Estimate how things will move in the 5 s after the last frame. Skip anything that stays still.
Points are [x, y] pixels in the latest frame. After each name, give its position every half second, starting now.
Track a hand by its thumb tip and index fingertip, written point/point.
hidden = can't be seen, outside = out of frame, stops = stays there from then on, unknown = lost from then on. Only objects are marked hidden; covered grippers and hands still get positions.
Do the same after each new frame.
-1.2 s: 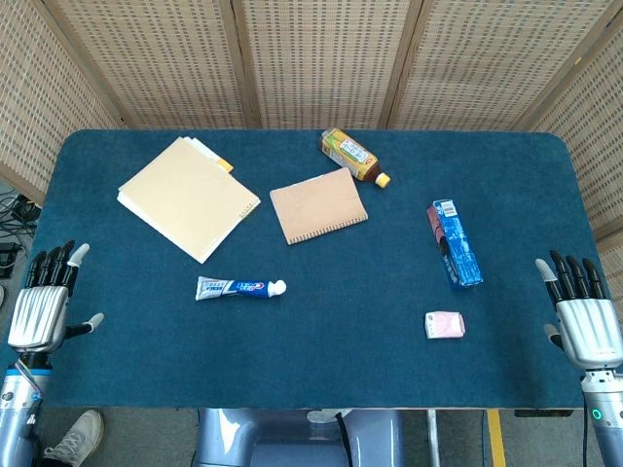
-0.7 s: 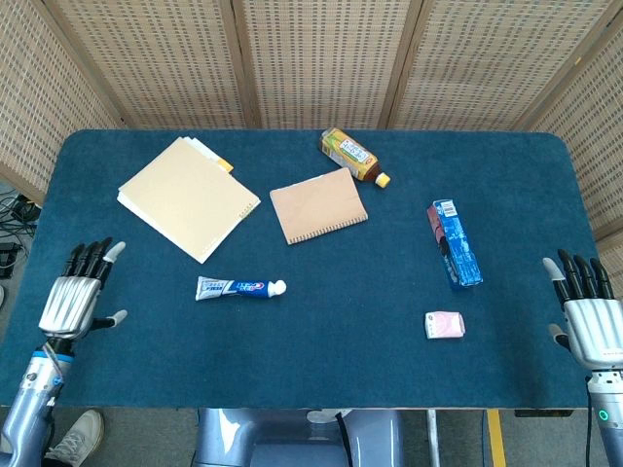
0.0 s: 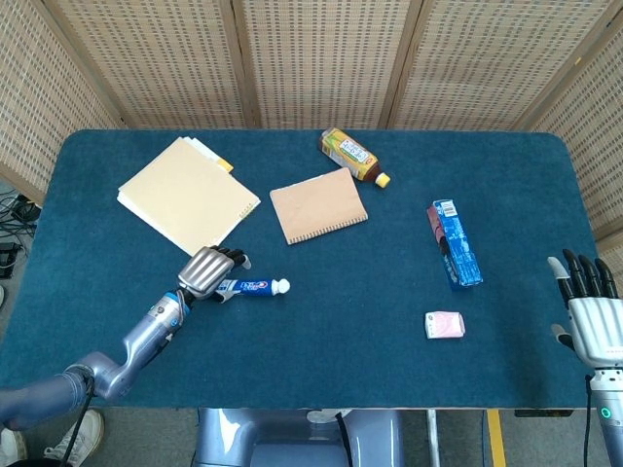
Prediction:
blue and white toothpaste tube: [244, 287] [244, 287] [244, 288] [249, 274] [273, 256] [309, 249] [326, 248] [333, 250] stops
left robot hand: [234, 294]/[248, 267] [228, 296]/[242, 272] [228, 297]/[238, 277] [236, 286]/[242, 267] [260, 271]/[264, 250] [297, 264]/[300, 242] [314, 263]/[318, 241] [323, 263]/[325, 241] stops
right robot hand: [554, 326]/[550, 258] [554, 325]/[550, 257] [554, 325]/[551, 257] [538, 316]/[535, 247] [495, 289]/[493, 212] [428, 246]/[435, 165] [361, 224]/[375, 155] [310, 223]/[324, 167] [306, 221]/[323, 168] [317, 221]/[334, 171] [326, 219]/[342, 171]

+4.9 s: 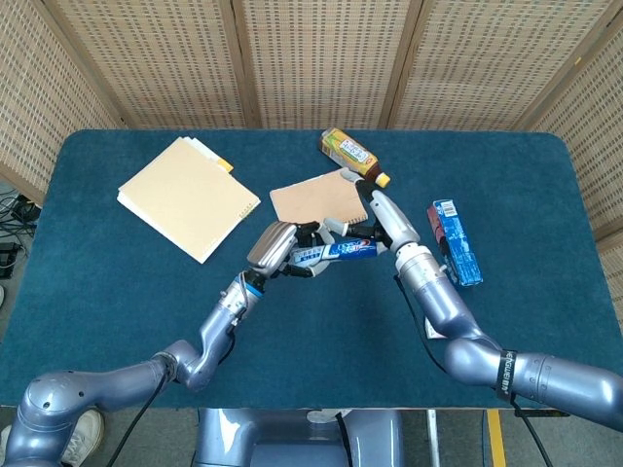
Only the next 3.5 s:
blue and white toothpaste tube: [337, 252] [332, 245] [332, 241] [333, 244] [334, 243] [333, 239] [321, 244] [287, 265]
left robot hand: [328, 262]/[331, 242] [322, 256]/[323, 235] [322, 253]/[323, 233] [326, 256]/[326, 237] [328, 254]/[326, 238] [326, 250]/[322, 235] [313, 254]/[311, 239] [276, 276]/[287, 238]
right robot hand: [324, 220]/[341, 172] [333, 214]/[349, 168] [334, 217]/[349, 172] [337, 208]/[347, 168] [344, 195]/[349, 162] [355, 184]/[356, 158] [369, 183]/[374, 150] [406, 216]/[424, 162]

